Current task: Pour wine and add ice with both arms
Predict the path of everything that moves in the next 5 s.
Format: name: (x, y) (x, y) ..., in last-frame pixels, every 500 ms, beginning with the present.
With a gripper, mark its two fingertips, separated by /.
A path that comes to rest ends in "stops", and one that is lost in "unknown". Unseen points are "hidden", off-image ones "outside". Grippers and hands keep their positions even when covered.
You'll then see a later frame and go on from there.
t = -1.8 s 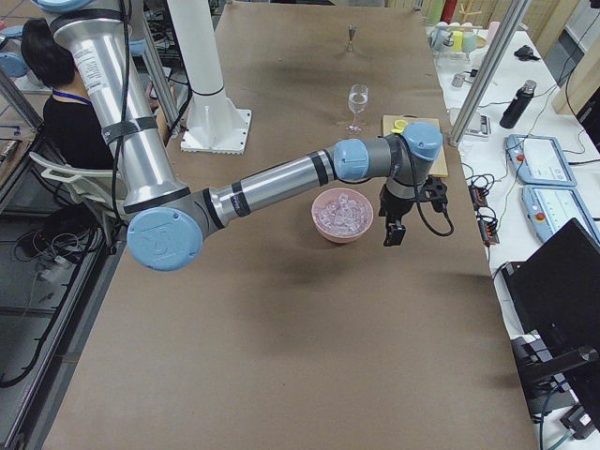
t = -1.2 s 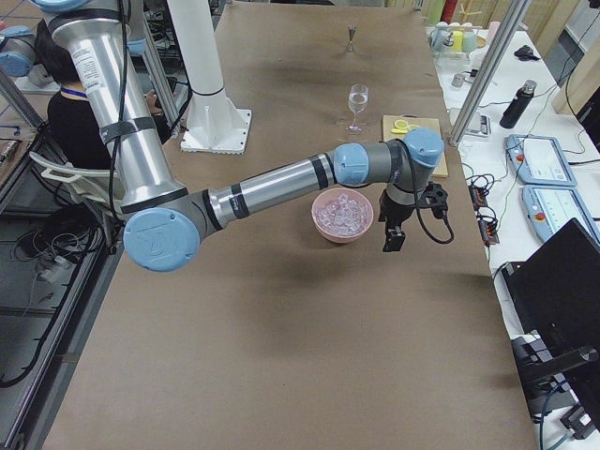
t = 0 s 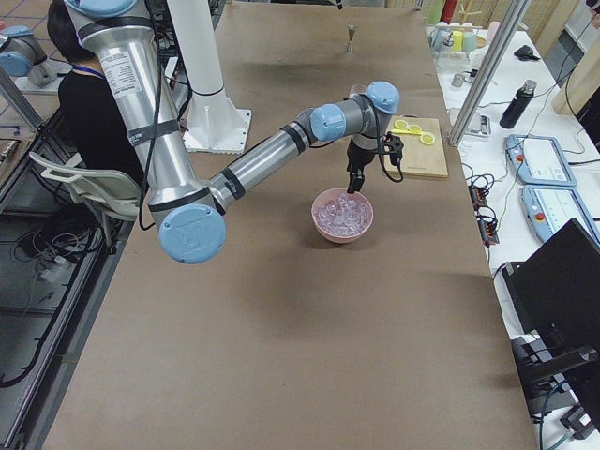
robot's left gripper: (335, 6)/(338, 12) (338, 7)/(341, 14) (340, 14)/(342, 21) (339, 22)/(340, 30) (341, 26)/(342, 35) (344, 32)/(346, 41) (345, 34)/(347, 41) (345, 31)/(348, 39) (344, 34)/(347, 42) (346, 37)/(348, 45) (348, 39)/(350, 46)
robot's right gripper: (347, 172)/(348, 194) (335, 198)/(336, 213) (333, 216)/(334, 230) (333, 210)/(333, 222) (331, 210)/(331, 221) (328, 212)/(328, 224) (326, 216)/(326, 226) (325, 218)/(325, 227) (328, 223)/(328, 230) (331, 214)/(331, 221) (336, 202)/(336, 208)

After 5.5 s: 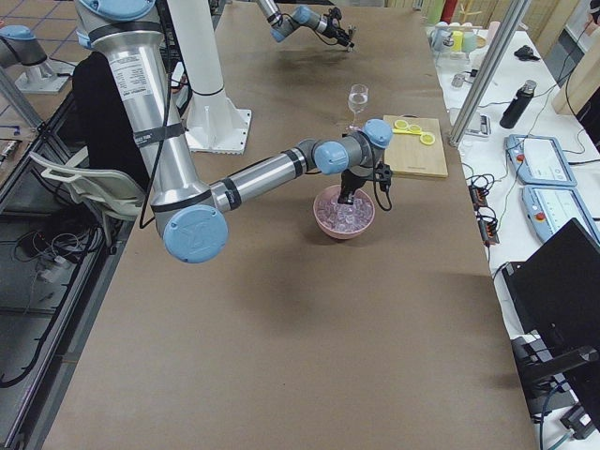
steel jigger: (352, 38) (352, 38) (352, 38) (352, 38) (352, 38) (352, 38) (352, 38) (353, 38) (355, 37) (359, 33) (364, 27)
clear ice cube: (351, 212) (351, 212) (351, 212) (351, 212) (351, 212) (351, 212) (351, 212) (350, 212) (350, 211) (350, 205) (352, 196)
robot's left gripper: (349, 40)/(351, 47) (348, 40)/(350, 46) (348, 41)/(350, 46) (349, 42)/(350, 46) (349, 41)/(350, 45) (349, 41)/(350, 45) (350, 41)/(351, 44) (351, 41)/(352, 43) (352, 40)/(353, 42) (356, 36)/(356, 38) (361, 29)/(361, 32)
robot's right gripper: (340, 203)/(340, 203) (343, 199)/(343, 199) (351, 193)/(352, 202) (355, 191)/(357, 208) (361, 200)/(363, 216) (360, 200)/(362, 215) (357, 200)/(357, 215) (352, 203)/(352, 219) (350, 206)/(350, 215) (349, 202)/(349, 210) (352, 193)/(352, 201)

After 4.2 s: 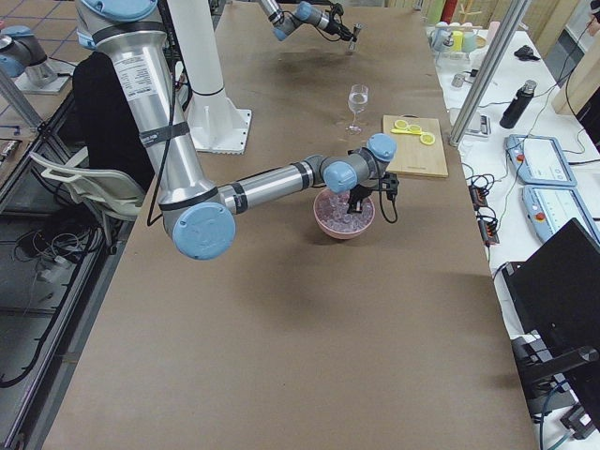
steel jigger: (355, 37) (360, 31) (365, 25) (371, 22) (374, 27) (371, 42) (369, 58) (363, 61) (356, 63) stops
clear ice cube: (350, 211) (351, 202) (352, 194) (355, 183) (359, 177) (362, 177) (365, 178) stops
robot's left gripper: (353, 39)/(354, 41) (358, 34)/(358, 36) (363, 27)/(363, 30) (372, 22)/(372, 25) (374, 25)/(375, 28) (377, 41)/(378, 44) (369, 61)/(369, 65) (360, 64)/(360, 68) (355, 68)/(354, 72) (351, 71)/(351, 76) (352, 72)/(351, 76)
robot's right gripper: (350, 205)/(350, 213) (349, 200)/(349, 208) (354, 189)/(354, 197) (360, 177)/(360, 185) (364, 168)/(364, 176) (366, 165)/(366, 173) (369, 173)/(370, 181) stops

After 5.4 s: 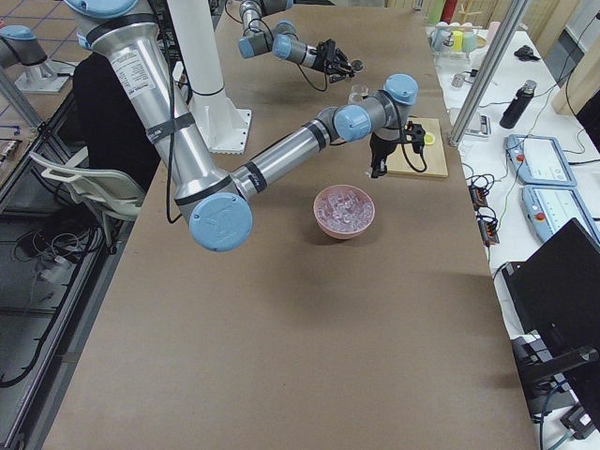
steel jigger: (354, 68) (356, 70) (357, 72) (359, 72) (361, 73) (362, 73) (363, 72) (363, 72) (363, 71) (361, 70) (364, 60)

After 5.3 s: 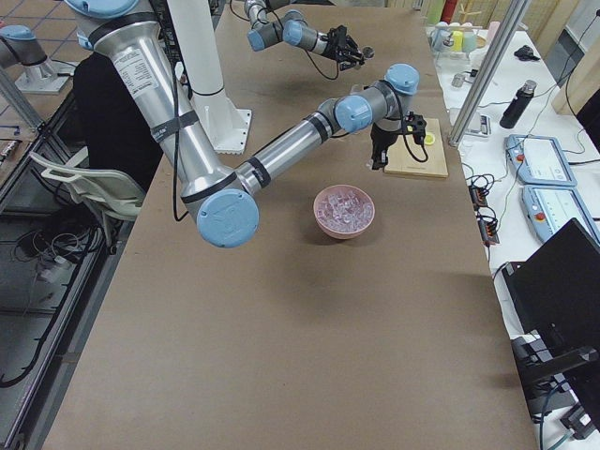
steel jigger: (365, 55) (377, 38) hidden hidden hidden hidden hidden hidden hidden (356, 35) (356, 37)
clear ice cube: (369, 165) (368, 139) (360, 112) (358, 96) (361, 88) (362, 87) (361, 90) hidden hidden hidden (358, 103)
robot's left gripper: (364, 55)/(364, 59) (374, 43)/(374, 47) (374, 29)/(374, 32) (374, 20)/(374, 22) (369, 18)/(369, 20) (363, 18)/(363, 20) (362, 20)/(362, 22) (359, 25)/(360, 27) (356, 34)/(356, 36) (354, 38)/(354, 40) (354, 39)/(354, 41)
robot's right gripper: (374, 160)/(375, 168) (374, 138)/(374, 146) (363, 110)/(362, 117) (362, 89)/(360, 94) (367, 84)/(366, 90) (368, 84)/(366, 89) (368, 80)/(365, 89) (373, 78)/(369, 94) (386, 109)/(384, 127) (394, 150)/(394, 171) (396, 195)/(400, 219)

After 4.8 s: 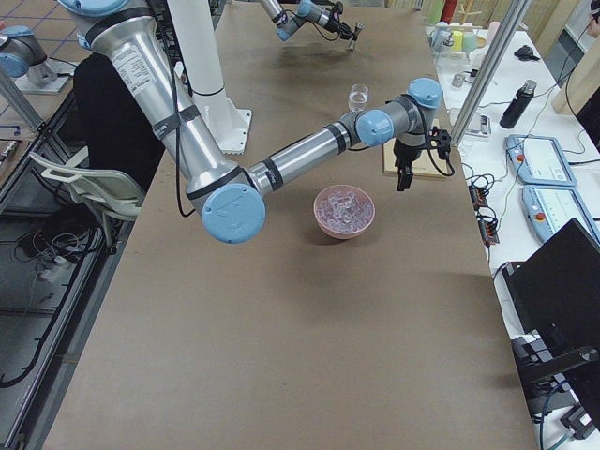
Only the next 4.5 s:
robot's left gripper: (354, 38)/(354, 41) (353, 39)/(353, 41) (354, 40)/(354, 43) (353, 38)/(353, 44) (351, 35)/(351, 43) (346, 31)/(345, 39) (345, 29)/(344, 37) (349, 22)/(350, 30) (353, 18)/(353, 25) outside/(359, 9)
robot's right gripper: (397, 179)/(401, 203) (383, 232)/(387, 259) (370, 263)/(376, 293) (370, 265)/(377, 295) (372, 265)/(378, 295) (374, 265)/(379, 296) (375, 264)/(381, 295) (378, 263)/(383, 294) (380, 262)/(386, 294) (382, 258)/(388, 290)

